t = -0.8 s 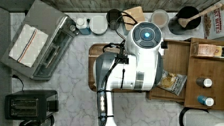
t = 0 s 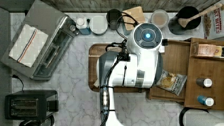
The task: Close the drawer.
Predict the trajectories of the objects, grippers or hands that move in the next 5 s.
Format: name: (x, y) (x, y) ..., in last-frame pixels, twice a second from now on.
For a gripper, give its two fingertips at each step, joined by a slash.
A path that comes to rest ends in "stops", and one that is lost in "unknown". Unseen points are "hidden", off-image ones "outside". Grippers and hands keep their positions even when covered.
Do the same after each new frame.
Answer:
wooden drawer: (169, 70) (169, 70) (169, 70) (169, 70) (169, 70) (169, 70) (169, 70) (175, 71) (186, 71) (199, 72) (203, 73)
gray bag of chips: (170, 81) (170, 81) (170, 81) (170, 81) (170, 81) (170, 81) (170, 81) (175, 82) hidden hidden hidden
gripper: (134, 54)/(131, 52) (136, 51)/(133, 50) (138, 53)/(135, 52) (135, 57)/(133, 57) (134, 62)/(131, 61) (134, 62)/(132, 62) (137, 63)/(135, 63) (145, 63)/(142, 63) (156, 66)/(153, 65) (172, 68)/(169, 67) (175, 68)/(173, 68)

